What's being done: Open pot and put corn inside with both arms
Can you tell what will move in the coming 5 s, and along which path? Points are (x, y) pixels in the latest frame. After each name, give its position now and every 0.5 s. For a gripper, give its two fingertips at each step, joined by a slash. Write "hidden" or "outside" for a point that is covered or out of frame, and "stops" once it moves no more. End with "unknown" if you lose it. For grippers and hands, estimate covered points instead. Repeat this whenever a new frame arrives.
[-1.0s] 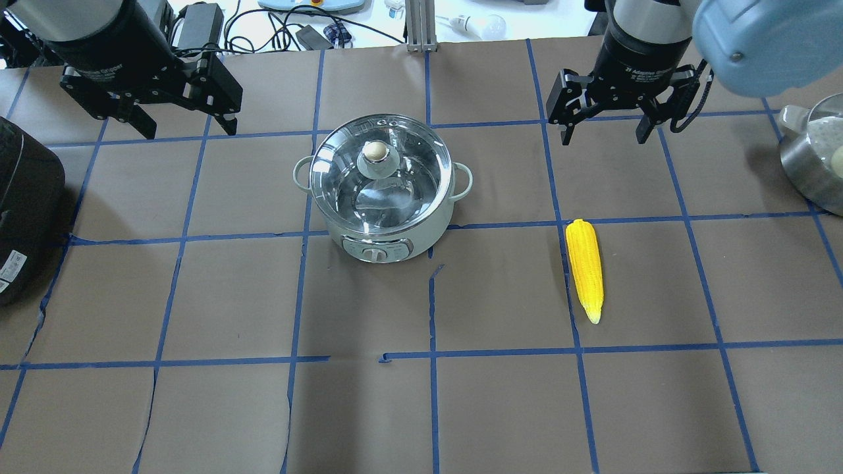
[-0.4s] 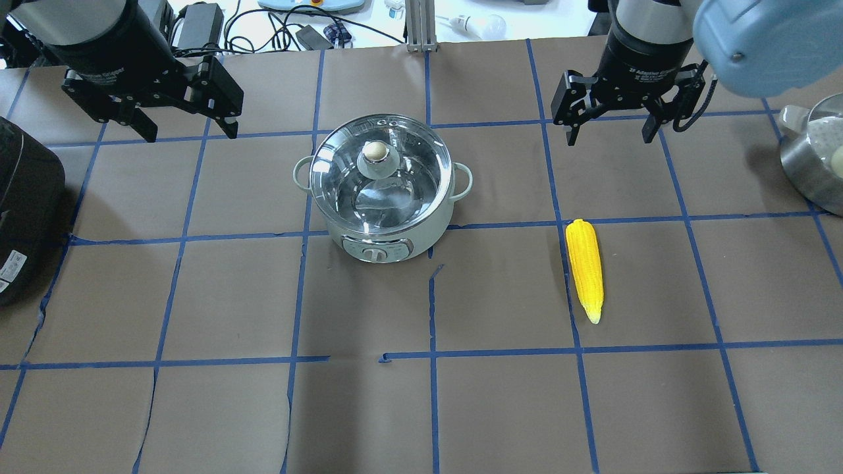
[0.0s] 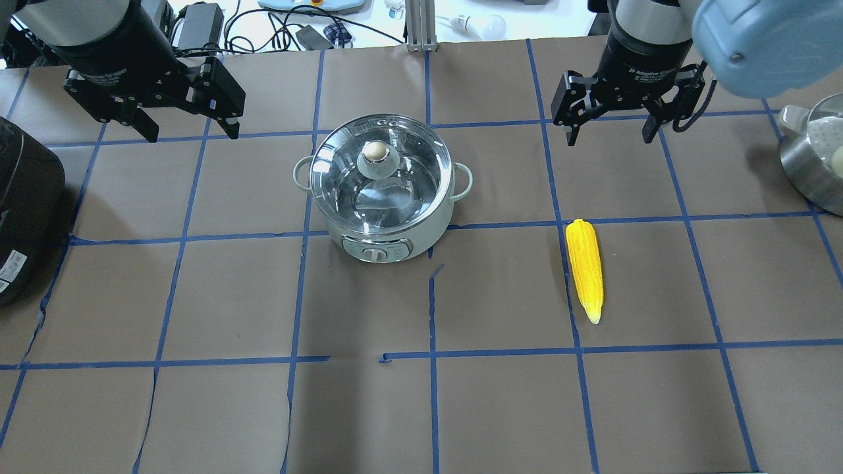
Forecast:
robot's left gripper: (160, 137)/(234, 133) (160, 120)/(234, 120) (163, 115)/(236, 115) (163, 120)/(236, 121) (163, 135)/(235, 136) (167, 137)/(238, 139) (182, 128)/(249, 127) (252, 120)/(310, 115) (330, 136)/(382, 132) (354, 150)/(405, 146) (361, 160)/(402, 157)
robot's right gripper: (572, 140)/(642, 138) (572, 138)/(642, 136) (572, 137)/(641, 135) (571, 137)/(641, 135) (574, 133)/(644, 132) (577, 132)/(648, 131) (574, 135)/(644, 134) (567, 151)/(629, 152) (562, 210)/(615, 213) (558, 255)/(608, 258) (556, 265)/(604, 268)

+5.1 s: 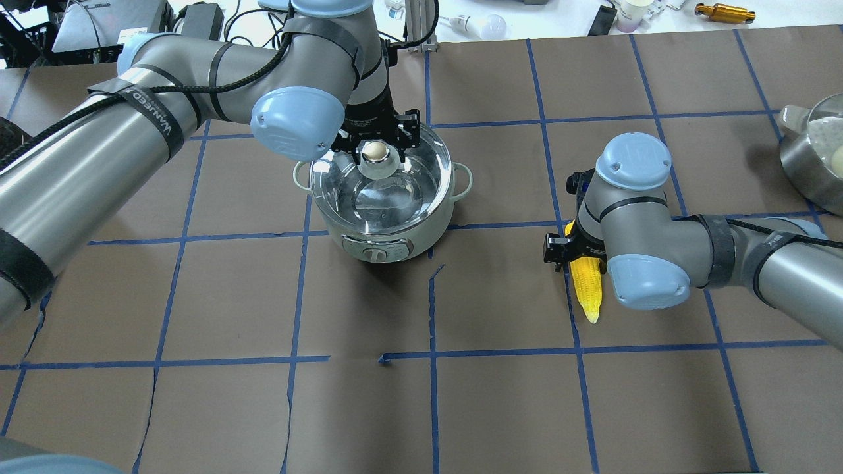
glass pot lid: (381, 172) (381, 170) (357, 149) (273, 146) (201, 176) (159, 218) (161, 229) (163, 233) (166, 235) stops
yellow corn cob: (584, 270) (584, 268) (587, 223) (568, 162) (502, 132) (420, 131) (395, 153) (387, 173) (388, 185) stops
robot's left gripper: (361, 160)/(402, 157) (367, 156)/(394, 154) (346, 133)/(375, 131) (253, 124)/(282, 120) (156, 157)/(183, 155) (139, 205)/(163, 206) (142, 219)/(165, 220) (144, 222)/(167, 221) (141, 223)/(168, 221) (120, 196)/(168, 194) (126, 132)/(183, 127)
robot's right gripper: (557, 265)/(604, 267) (574, 262)/(596, 262) (580, 225)/(596, 226) (569, 147)/(587, 148) (497, 98)/(514, 100) (416, 110)/(433, 113) (384, 141)/(400, 143) (375, 149)/(403, 150) (380, 123)/(434, 125) (487, 84)/(549, 86) (570, 106)/(639, 105)

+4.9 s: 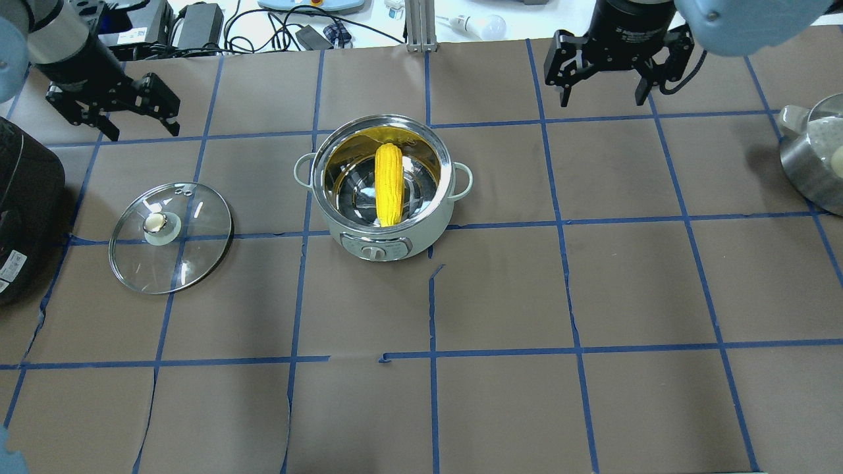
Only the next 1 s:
robot's left gripper: (120, 139)/(176, 133) (176, 111)/(239, 111) (184, 114)/(249, 116)
robot's right gripper: (565, 101)/(634, 100) (584, 137)/(655, 135) (588, 136)/(659, 137)

